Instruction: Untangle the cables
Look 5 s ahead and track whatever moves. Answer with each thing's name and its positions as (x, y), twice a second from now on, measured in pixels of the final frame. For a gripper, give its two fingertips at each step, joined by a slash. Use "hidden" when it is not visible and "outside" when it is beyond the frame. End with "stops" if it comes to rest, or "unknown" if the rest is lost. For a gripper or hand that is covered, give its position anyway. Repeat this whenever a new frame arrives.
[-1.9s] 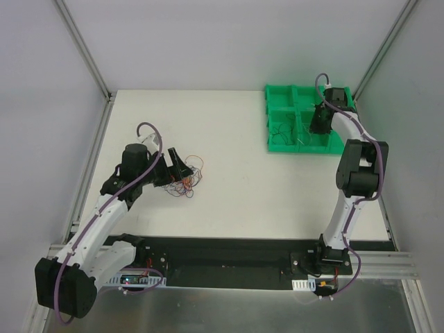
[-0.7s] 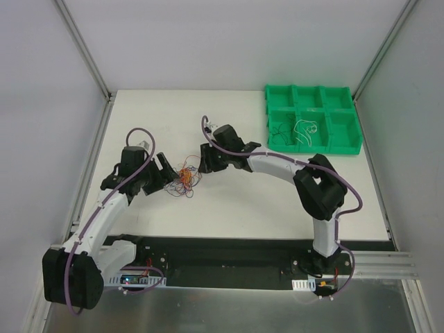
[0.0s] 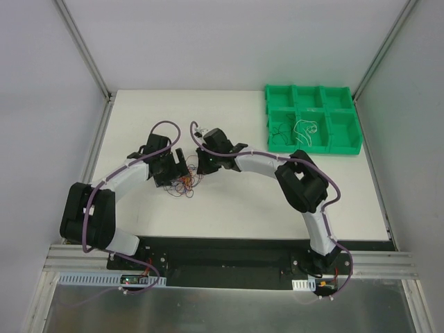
purple cable: (185, 181) (200, 176) (224, 164) (251, 158) (301, 127) (332, 125) (304, 162) (270, 192) (259, 197) stops
red cable: (189, 174) (198, 176) (210, 175) (204, 183) (201, 186) (194, 189) stops
blue cable: (179, 185) (178, 182) (178, 187) (175, 188) (172, 191) (164, 196) (162, 192) stops
orange cable: (187, 180) (196, 176) (209, 176) (207, 181) (204, 183) (199, 186) stops
dark brown cable: (187, 180) (198, 175) (209, 176) (208, 180) (206, 182) (202, 185) stops
robot's left gripper: (172, 183)/(190, 176) (171, 181)/(190, 173) (169, 183)/(187, 175) (169, 182)/(187, 174) (167, 188)/(185, 181) (160, 192)/(179, 185) (164, 169)/(183, 161) (166, 162)/(185, 152) (172, 162)/(191, 153) stops
robot's right gripper: (198, 173)/(198, 173) (208, 168)/(208, 168) (261, 135)/(261, 135) (307, 125)/(307, 125) (385, 62)/(385, 62) (369, 52)/(369, 52) (315, 130)/(315, 130) (285, 178)/(285, 178) (257, 181)/(270, 180) (251, 193)/(268, 187) (266, 190)/(266, 190)

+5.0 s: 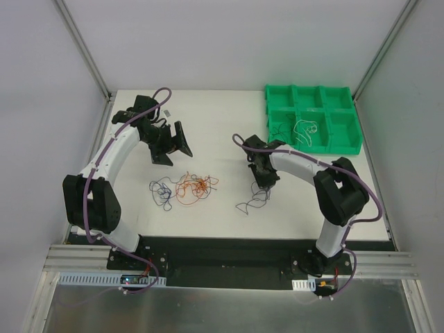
purple cable: (255, 197) (308, 145) (344, 130) (343, 130) (342, 134) stops
robot's left gripper: (174, 164)/(192, 155) (174, 164)/(192, 155) (173, 163)/(191, 155) (169, 164)/(188, 155) (170, 171)/(188, 162) (148, 180)/(162, 172) (149, 189)/(156, 186) (154, 175)/(168, 169) (167, 171)/(178, 170) (165, 178)/(177, 178) (166, 181)/(171, 181)
robot's right gripper: (267, 189)/(267, 189) (325, 133)/(325, 133) (369, 116)/(369, 116) (360, 120)/(360, 120) (342, 117)/(360, 124) (246, 154)/(263, 152) (222, 184)/(237, 177) (225, 184)/(239, 175) (231, 181)/(245, 172) stops

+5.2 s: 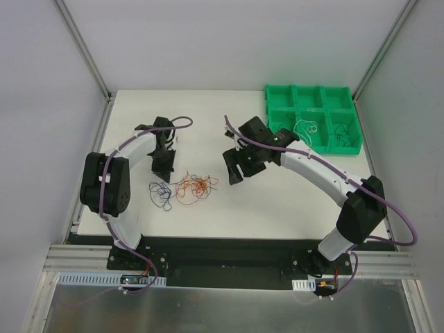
blue cable: (162, 194) (163, 182) (165, 188) stops
robot's left gripper: (168, 181)/(170, 181) (165, 147)/(166, 146) (177, 111)/(178, 110) (180, 166)/(192, 159) (181, 183)/(191, 177) (179, 182)/(191, 175) (179, 183)/(191, 176) (180, 184)/(192, 176) (179, 185)/(192, 177) (188, 193)/(202, 185) (188, 184)/(203, 176)
robot's right gripper: (231, 183)/(246, 175) (230, 174)/(245, 168) (191, 160)/(205, 148) (210, 176)/(220, 172) (205, 191)/(210, 190) (198, 190)/(202, 190) (203, 191)/(209, 190) (202, 188)/(207, 187) (202, 190)/(203, 189) (205, 168)/(205, 168) (212, 149)/(216, 148)

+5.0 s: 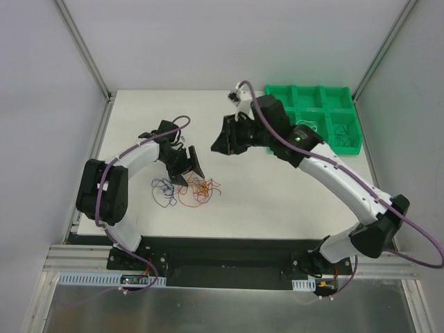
red cable: (196, 192) (195, 192) (195, 192) (195, 192) (195, 192) (195, 192) (195, 188) (201, 154) (251, 134) (254, 151) (236, 156)
blue cable: (164, 191) (164, 191) (164, 191) (164, 191) (164, 191) (164, 191) (165, 191) (169, 195) (202, 207) (232, 209) (244, 207)
orange cable: (202, 189) (201, 191) (201, 191) (201, 191) (201, 191) (201, 191) (200, 191) (196, 191) (232, 189) (250, 196) (229, 193)
dark brown cable: (207, 190) (206, 191) (206, 191) (206, 191) (206, 191) (206, 191) (206, 192) (202, 193) (235, 191) (253, 195) (231, 190)
robot's left gripper: (188, 184)/(203, 176) (177, 183)/(194, 174) (174, 185)/(192, 179) (175, 185)/(193, 179) (176, 186)/(194, 179) (177, 186)/(193, 180) (182, 194)/(196, 189) (180, 195)/(196, 189) (174, 194)/(190, 188) (192, 159)/(206, 157) (209, 154)/(221, 154)
robot's right gripper: (212, 148)/(216, 147) (203, 194)/(210, 193) (198, 194)/(205, 192) (202, 194)/(210, 192) (200, 194)/(204, 193) (199, 195)/(200, 195) (201, 188)/(201, 188) (203, 76)/(203, 76) (286, 32)/(286, 32) (237, 82)/(237, 82) (223, 101)/(223, 101)

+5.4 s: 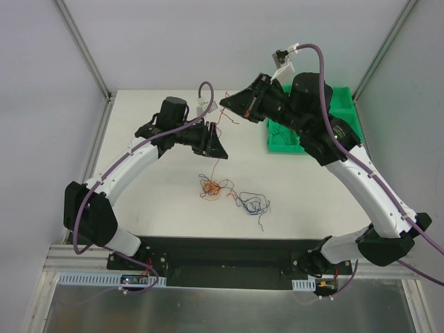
red cable: (221, 161) (216, 163) (212, 165) (208, 134) (136, 124) (188, 137) (192, 141) (193, 166) (198, 168) (204, 171) (206, 171)
blue cable: (253, 205) (253, 205) (253, 205) (240, 185) (246, 195) stops
orange cable: (212, 190) (214, 184) (216, 177) (226, 158) (230, 176) (234, 185) stops
dark brown cable: (212, 186) (214, 181) (216, 177) (225, 159) (228, 176) (232, 187) (235, 184) stops
robot's left gripper: (224, 154)/(228, 155) (221, 151)/(221, 151) (218, 139)/(219, 138) (205, 95)/(206, 94) (139, 59)/(140, 59) (178, 89)/(179, 89) (190, 114)/(191, 113) (187, 146)/(190, 144) (169, 169)/(188, 164) (157, 183)/(176, 178) (157, 185)/(176, 181)
robot's right gripper: (221, 102)/(221, 102) (232, 155)/(249, 155) (213, 179)/(228, 176) (227, 169)/(227, 169) (235, 183)/(235, 183) (235, 178)/(250, 175) (241, 157)/(261, 153) (219, 152)/(238, 152) (207, 164)/(224, 156) (195, 163)/(212, 152) (199, 158)/(210, 152)

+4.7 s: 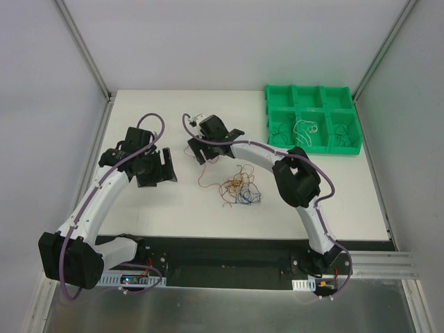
red cable: (206, 172) (206, 170) (204, 160) (222, 121) (265, 75) (282, 66) (295, 68) (290, 77) (281, 102) (280, 109) (280, 111)
robot's left gripper: (157, 184)/(176, 179) (157, 185)/(176, 181) (157, 187)/(176, 184) (158, 187)/(176, 183) (159, 184)/(177, 179) (161, 184)/(179, 179) (164, 183)/(183, 177) (165, 183)/(184, 177) (165, 182)/(184, 177) (166, 183)/(185, 178) (167, 185)/(185, 180)
robot's right gripper: (199, 159)/(213, 150) (199, 157)/(207, 153) (203, 155)/(203, 155) (227, 80)/(227, 80) (263, 33)/(263, 33) outside outside (304, 11)/(304, 11) (284, 87)/(284, 87) (279, 91)/(279, 91) (274, 97)/(291, 101)

